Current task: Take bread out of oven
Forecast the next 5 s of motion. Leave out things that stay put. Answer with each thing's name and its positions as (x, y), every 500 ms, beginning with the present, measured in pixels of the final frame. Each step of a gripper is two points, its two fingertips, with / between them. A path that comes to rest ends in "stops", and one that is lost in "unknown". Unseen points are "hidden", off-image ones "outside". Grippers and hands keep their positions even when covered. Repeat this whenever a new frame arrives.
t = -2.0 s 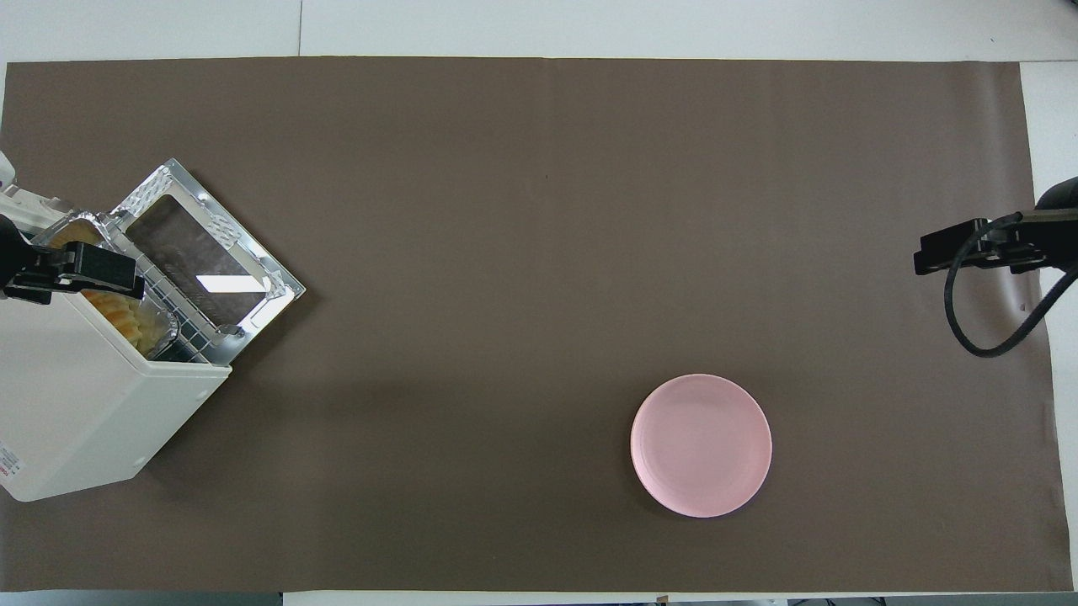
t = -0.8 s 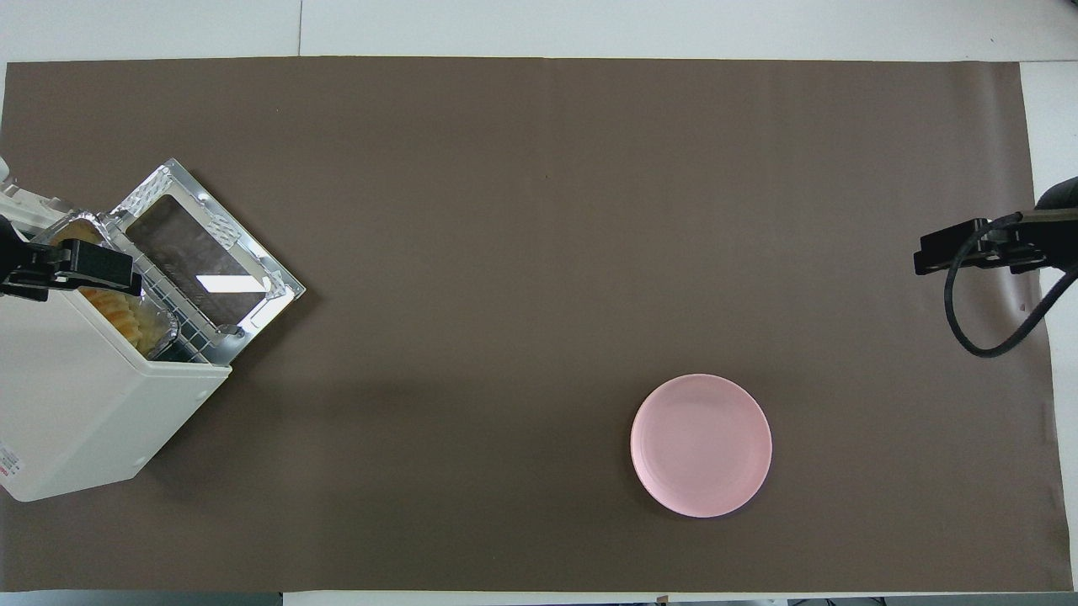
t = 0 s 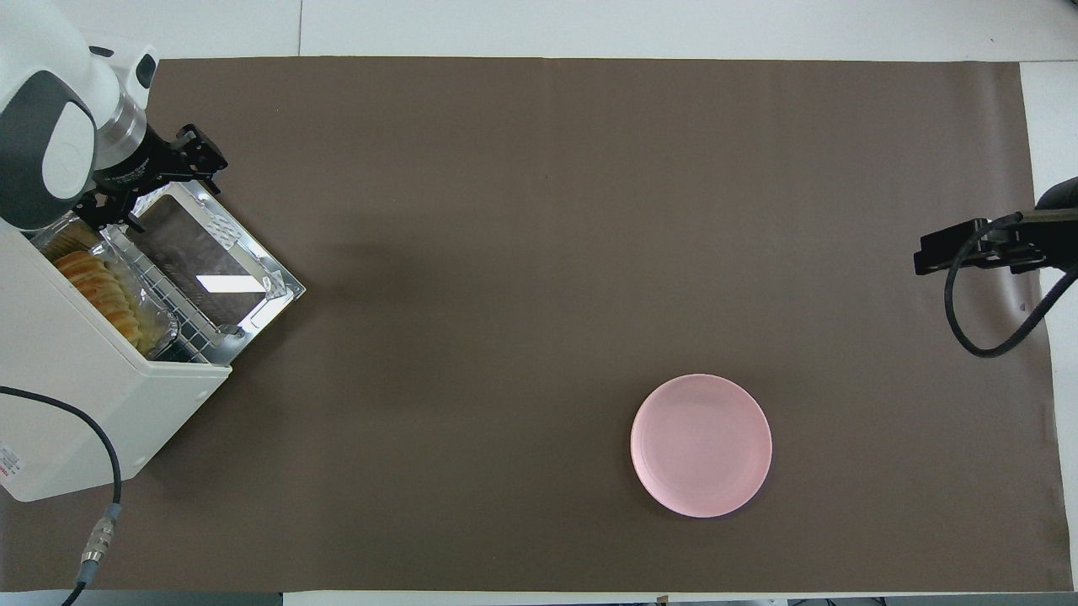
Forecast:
foil tray: (104, 288) (104, 288) (104, 288) (104, 288) (123, 283) (172, 259) (310, 222) (472, 245) (563, 279) stops
golden ridged bread: (101, 293) (101, 293) (101, 293) (101, 293) (120, 289) (169, 262) (308, 218) (406, 217) hidden (556, 281) (556, 281)
robot's left gripper: (207, 186)/(136, 222) (170, 219)/(102, 257) (167, 232)/(100, 269) (187, 247)/(126, 284) (184, 261)/(154, 279) (210, 213)/(206, 215) (408, 177)/(405, 178) (578, 256)/(575, 257) (608, 283)/(600, 283) (606, 248)/(548, 256) (364, 186)/(290, 204)
robot's right gripper: (1012, 261)/(922, 263) (1012, 261)/(922, 263) (1012, 261)/(922, 263) (1012, 261)/(922, 263) (1012, 261)/(922, 263) (1012, 261)/(922, 263) (1012, 261)/(922, 263) (1012, 261)/(922, 263) (1013, 261)/(922, 263) (1009, 261)/(919, 263) (813, 238)/(734, 248)

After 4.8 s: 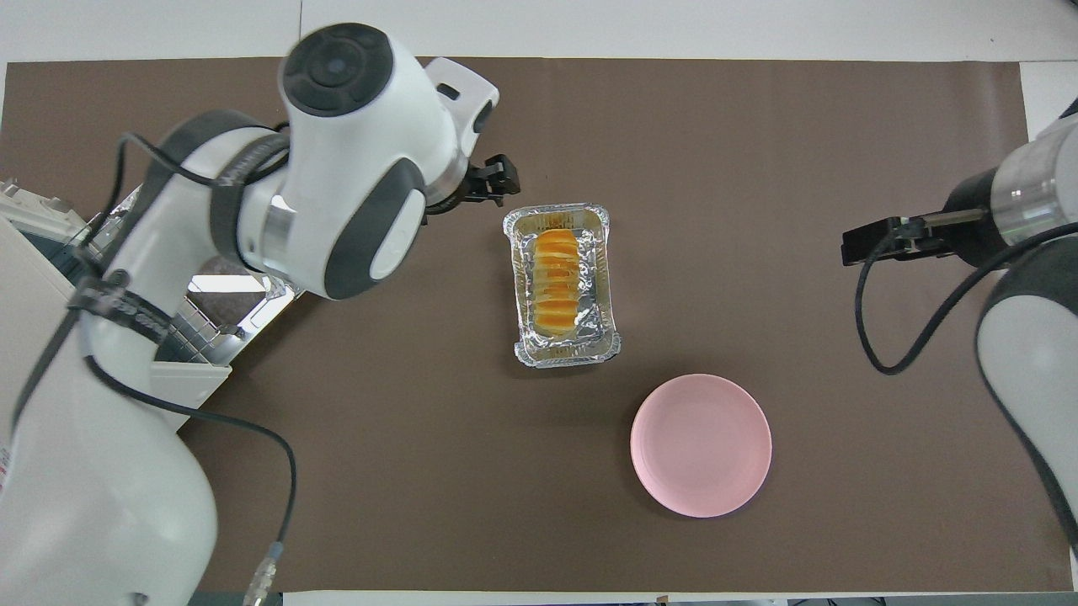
foil tray: (563, 284) (563, 284) (563, 284) (562, 284) (565, 276) (619, 258) (691, 245) stops
golden ridged bread: (556, 281) (556, 281) (556, 281) (555, 281) (562, 273) (615, 255) (681, 243) stops
robot's left gripper: (494, 196)/(425, 214) (238, 205)/(162, 219) (161, 292)/(79, 305) (155, 302)/(73, 313) (149, 312)/(66, 320) (146, 310)/(63, 317) (141, 300)/(52, 302) (158, 289)/(69, 288) stops
robot's right gripper: (940, 247)/(853, 255) (681, 244)/(610, 250) (630, 255)/(571, 250) (617, 278)/(581, 272) (599, 280)/(598, 280) (706, 233)/(705, 233) (726, 246)/(726, 246) (740, 243)/(717, 241) (732, 221)/(672, 221) (717, 237)/(663, 235) (706, 249)/(667, 247)

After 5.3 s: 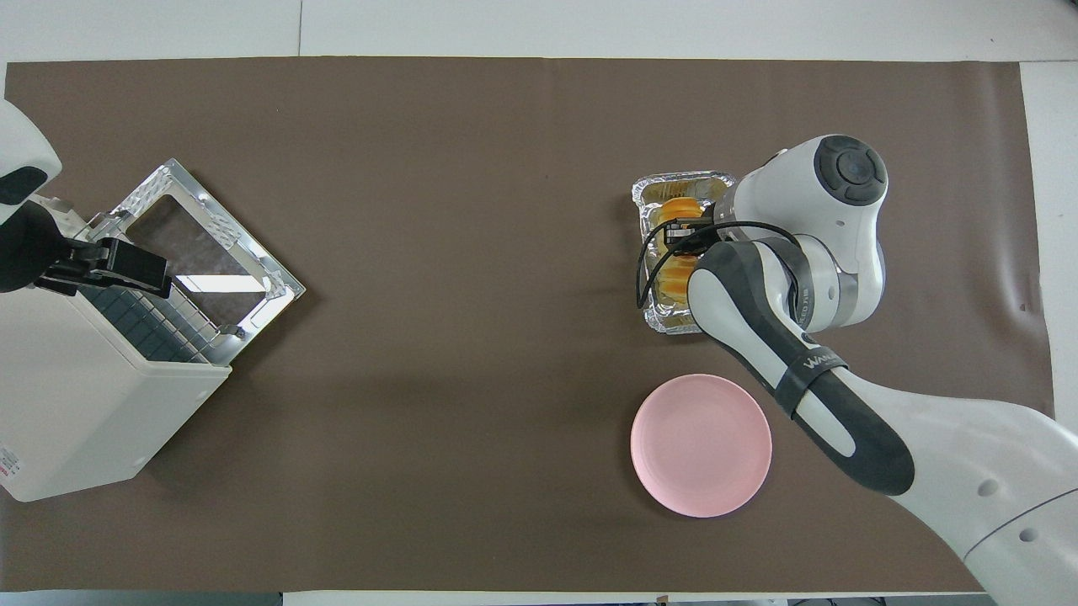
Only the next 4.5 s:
golden ridged bread: (680, 249) (703, 292) (708, 368) (703, 412) (696, 432) stops
robot's right gripper: (693, 250)/(679, 249) (708, 251)/(702, 251) (718, 384)/(712, 384) (707, 420)/(701, 420) (702, 435)/(696, 436) (718, 421)/(675, 426) (800, 335)/(723, 339) (958, 297)/(867, 302) (994, 293)/(899, 298) (998, 306)/(904, 310)

